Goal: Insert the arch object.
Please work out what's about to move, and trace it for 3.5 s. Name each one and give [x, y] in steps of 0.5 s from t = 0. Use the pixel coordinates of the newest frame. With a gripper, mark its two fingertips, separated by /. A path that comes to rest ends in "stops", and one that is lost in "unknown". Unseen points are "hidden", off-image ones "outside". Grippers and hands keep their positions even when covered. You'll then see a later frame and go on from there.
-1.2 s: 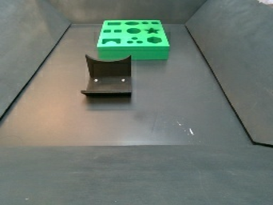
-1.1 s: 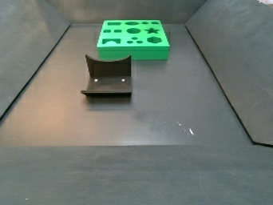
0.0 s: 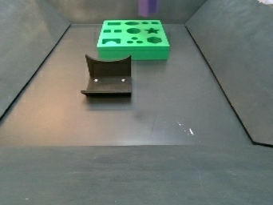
purple arch peg: [148, 6] [144, 9] [137, 11] [127, 11] [119, 14] [113, 17] [108, 19] [107, 27]
robot gripper: outside outside outside outside outside [112, 3]/[112, 2] [107, 8]/[107, 6] [106, 22]/[107, 19]

